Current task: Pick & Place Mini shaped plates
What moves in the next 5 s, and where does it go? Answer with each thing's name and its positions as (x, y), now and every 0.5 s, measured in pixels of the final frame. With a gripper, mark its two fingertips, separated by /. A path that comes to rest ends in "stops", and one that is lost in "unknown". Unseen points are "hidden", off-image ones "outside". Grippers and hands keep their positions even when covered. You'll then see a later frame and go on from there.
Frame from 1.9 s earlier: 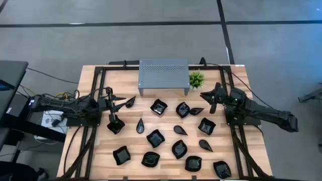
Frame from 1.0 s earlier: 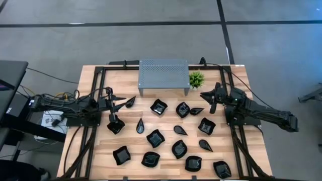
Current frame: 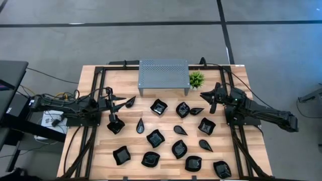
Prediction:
robot's right gripper: (200, 95)/(200, 93) (200, 95)/(200, 93) (200, 95)/(200, 93) (200, 95)/(200, 93) (200, 95)/(200, 93) (200, 95)/(200, 93) (200, 95)/(200, 93) (200, 95)/(200, 93) (203, 86)/(204, 85) stops

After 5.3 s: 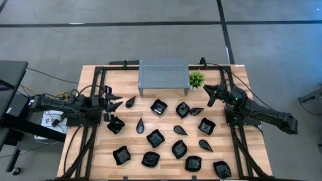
robot's left gripper: (123, 98)/(123, 102) (126, 96)/(127, 100) (126, 95)/(127, 99) (137, 105)/(137, 109) (137, 103)/(138, 107) (135, 105)/(135, 108) (131, 100)/(132, 103) (132, 109)/(133, 112) (134, 115)/(134, 118) (137, 131)/(135, 134) (143, 134)/(141, 138)

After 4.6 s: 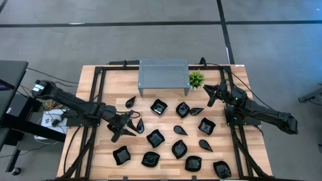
black leaf-shaped plate: (183, 110) (183, 110) (183, 110) (183, 110) (183, 110) (183, 110) (183, 110) (182, 110) (179, 110) (165, 100) (153, 85)
robot's left gripper: (138, 133)/(137, 136) (143, 135)/(142, 138) (143, 134)/(142, 138) (145, 130)/(144, 134) (142, 127)/(140, 131) (141, 128)/(139, 131) (142, 125)/(141, 128) (142, 124)/(141, 128) (142, 124)/(141, 128) (141, 123)/(139, 127) (137, 120)/(135, 123)
robot's right gripper: (203, 86)/(204, 85) (203, 87)/(203, 85) (202, 87)/(203, 86) (201, 101)/(201, 98) (178, 103)/(179, 101) (172, 113)/(173, 108) (176, 114)/(178, 109) (177, 115)/(179, 111) (177, 114)/(177, 113) (164, 113)/(164, 113) (150, 82)/(150, 82)

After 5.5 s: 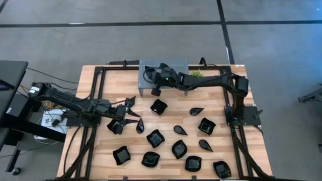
black teardrop plate: (130, 103) (130, 103) (130, 103) (130, 102) (130, 102) (129, 101) (136, 106) (152, 103) (160, 90) (163, 81) (162, 80)
robot's left gripper: (141, 117)/(140, 121) (141, 117)/(140, 121) (141, 117)/(140, 121) (139, 118)/(139, 122) (132, 102)/(133, 105) (131, 102)/(132, 104) (139, 110)/(139, 110) (153, 108)/(153, 108) (166, 88)/(166, 88) (166, 81)/(166, 82) (164, 76)/(164, 76)
robot's right gripper: (149, 77)/(149, 77) (149, 78)/(150, 75) (151, 89)/(152, 83) (176, 110)/(177, 106) (176, 98)/(178, 95) (176, 99)/(178, 96) (176, 99)/(178, 96) (175, 100)/(177, 96) (178, 103)/(179, 99) stops

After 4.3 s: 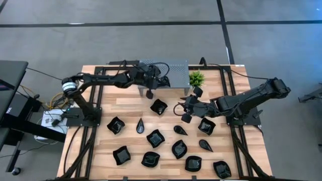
black leaf-shaped plate: (152, 71) (152, 71) (152, 71) (152, 71) (152, 71) (152, 71) (152, 71) (153, 70) (150, 71) (146, 74) (146, 75)
robot's left gripper: (166, 85)/(166, 85) (164, 77)/(164, 77) (165, 82)/(165, 82) (163, 83)/(163, 83) (163, 81)/(163, 83) (155, 73)/(156, 75) (149, 75)/(149, 79) (151, 75)/(151, 78) (148, 76)/(148, 76) (147, 81)/(147, 81) (149, 81)/(149, 83)
robot's right gripper: (178, 103)/(180, 99) (178, 103)/(180, 99) (178, 103)/(180, 99) (178, 103)/(180, 99) (172, 100)/(174, 96) (162, 96)/(164, 90) (156, 92)/(158, 86) (157, 90)/(160, 84) (158, 92)/(160, 87) (158, 92)/(160, 87) (161, 87)/(161, 86)

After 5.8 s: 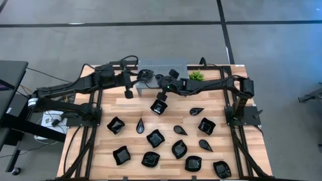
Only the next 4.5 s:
robot's left gripper: (142, 75)/(142, 79) (143, 77)/(144, 80) (143, 77)/(144, 80) (143, 77)/(144, 80) (143, 77)/(144, 80) (143, 90)/(143, 94) (140, 102)/(140, 105) stops
robot's right gripper: (159, 84)/(159, 84) (156, 82)/(156, 82) (153, 83)/(153, 83) (157, 80)/(157, 80) (158, 78)/(158, 78) (160, 95)/(161, 94) (173, 116)/(174, 110) (195, 117)/(195, 112) (195, 115)/(195, 111) (191, 114)/(191, 114)

